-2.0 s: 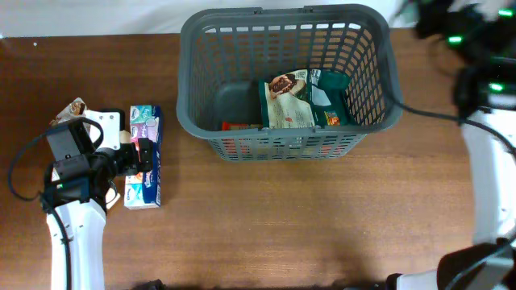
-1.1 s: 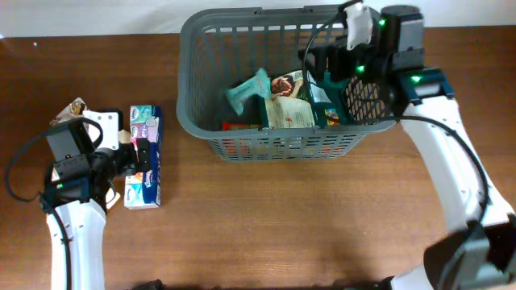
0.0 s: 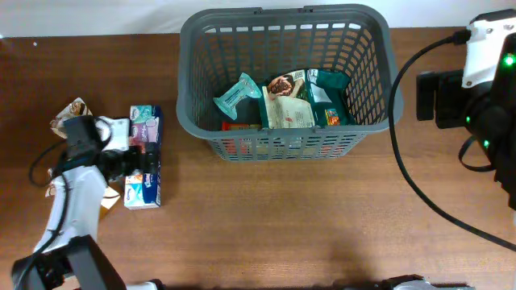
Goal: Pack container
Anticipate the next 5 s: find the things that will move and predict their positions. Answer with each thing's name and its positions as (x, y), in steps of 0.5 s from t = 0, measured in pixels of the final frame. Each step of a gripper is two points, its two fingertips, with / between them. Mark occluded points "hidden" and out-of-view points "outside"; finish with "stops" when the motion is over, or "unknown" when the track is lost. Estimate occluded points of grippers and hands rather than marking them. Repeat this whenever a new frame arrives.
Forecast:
blue Kleenex tissue multipack: (143, 156) (143, 156) (151, 115) (158, 75) (165, 34) (282, 51) (267, 86) (264, 93) stops
robot's left gripper: (125, 159)/(161, 156) (133, 167)/(167, 166) (146, 168)/(154, 167) (89, 63)/(102, 63) outside/(193, 6) (272, 64)/(276, 74) (250, 59)/(266, 96) outside/(199, 15) (48, 127)/(94, 107) (82, 188)/(120, 177) (62, 193)/(114, 181)
robot's right gripper: (424, 76)/(495, 66) (422, 84)/(492, 73) (429, 84)/(488, 75) (429, 88)/(487, 78) (429, 92)/(486, 83) (427, 95)/(484, 85) (421, 101)/(485, 89) (420, 102)/(488, 89) (419, 102)/(487, 89) (417, 99)/(485, 86) (418, 93)/(486, 80)

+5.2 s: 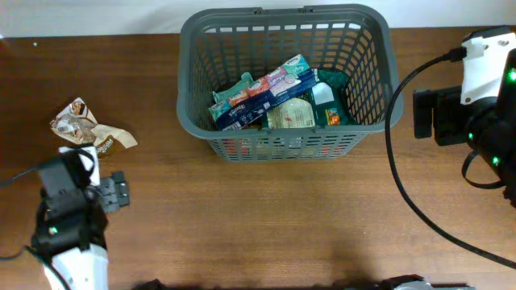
beige and brown snack pouch: hidden (81, 201) (76, 197) (71, 193) (61, 158) (174, 52) (250, 52) (248, 75) (241, 77) stops
beige and brown snack pouch: (91, 133) (91, 133) (91, 133) (91, 133) (92, 126) (93, 122) stops
robot's left gripper: (65, 195)/(113, 183) (52, 211)/(91, 191) (57, 203)/(94, 189) (75, 189)/(76, 189) (71, 153)/(71, 153) (152, 8)/(152, 9) (261, 57)/(261, 57) (246, 53)/(264, 84) outside (56, 115)/(86, 82) (86, 97)/(99, 60)
robot's right gripper: (417, 94)/(486, 81) (419, 97)/(488, 84) (419, 102)/(488, 89) (426, 110)/(498, 98) (428, 115)/(500, 102) (427, 117)/(498, 104) (422, 119)/(492, 105) (418, 120)/(486, 105) (418, 120)/(486, 105) (418, 120)/(486, 105) (414, 127)/(481, 114)

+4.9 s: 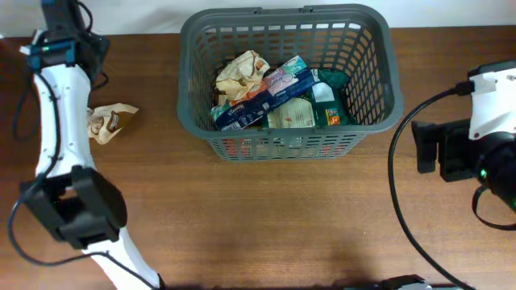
beige and brown snack pouch: (93, 121) (93, 124) (91, 126) (90, 126) (94, 121) (98, 117) (102, 114) (109, 126) (116, 133) stops
robot's left gripper: (81, 89)/(95, 52) (102, 124)/(107, 104) (95, 136)/(100, 115) (84, 140)/(104, 117) (77, 131)/(107, 118) (80, 122)/(111, 117) (85, 115)/(121, 118) (91, 139)/(126, 126) (113, 131)/(141, 109) (88, 120)/(125, 108) (74, 84)/(115, 85)
robot's right gripper: (415, 125)/(482, 112) (414, 128)/(480, 119) (413, 135)/(479, 127) (413, 136)/(479, 127) (413, 138)/(478, 129) (413, 140)/(478, 132) (415, 140)/(480, 132) (412, 136)/(477, 128) (412, 137)/(477, 129) (405, 131)/(468, 123) (410, 136)/(474, 128)

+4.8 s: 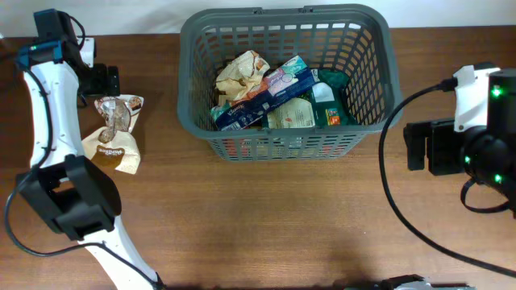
beige and brown snack pouch: (116, 134) (116, 134) (118, 134) (124, 135) (107, 95) (147, 75) (239, 77) (272, 92) (270, 107) (270, 113) (270, 113)
robot's left gripper: (74, 91)/(115, 88) (92, 98)/(127, 100) (101, 111)/(134, 111) (125, 136)/(132, 136) (119, 118)/(122, 118) outside (294, 20)/(295, 24) (272, 63)/(287, 94) (255, 4)/(282, 45) (61, 29)/(138, 45) outside/(50, 186)
robot's right gripper: (407, 132)/(470, 124) (411, 139)/(476, 131) (411, 139)/(476, 131) (411, 139)/(476, 131) (411, 139)/(476, 131) (411, 139)/(476, 131) (411, 139)/(476, 131) (413, 140)/(478, 133) (422, 132)/(490, 126) outside outside

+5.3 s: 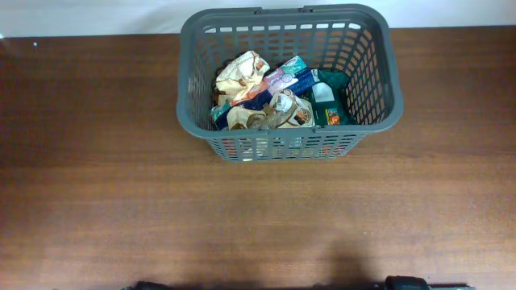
robot's left gripper: outside/(60, 285) outside (105, 220)/(156, 214) (146, 188)/(187, 182) (147, 192)/(186, 184) (138, 188)/(177, 177) (142, 189)/(180, 178) (142, 189)/(181, 180) (144, 193)/(183, 184) stops
robot's right gripper: outside outside outside (381, 241)/(431, 235) (376, 208)/(417, 209) (372, 191)/(416, 186) (363, 187)/(403, 182) (360, 191)/(400, 184) (358, 195)/(397, 188) stops

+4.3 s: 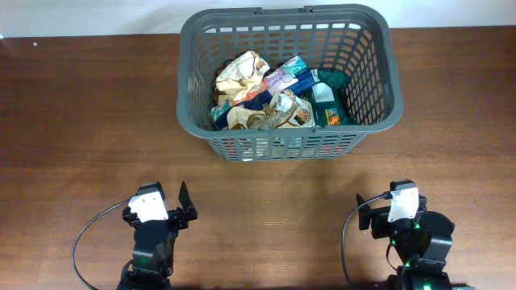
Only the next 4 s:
robot's left gripper: (144, 193)/(183, 184) (144, 193)/(183, 184) (143, 193)/(182, 183) (107, 196)/(145, 176) (91, 200)/(129, 177) stops
robot's right gripper: (358, 196)/(397, 188) (358, 196)/(397, 188) (358, 195)/(397, 188) (363, 189)/(405, 181) (366, 186)/(408, 178) stops

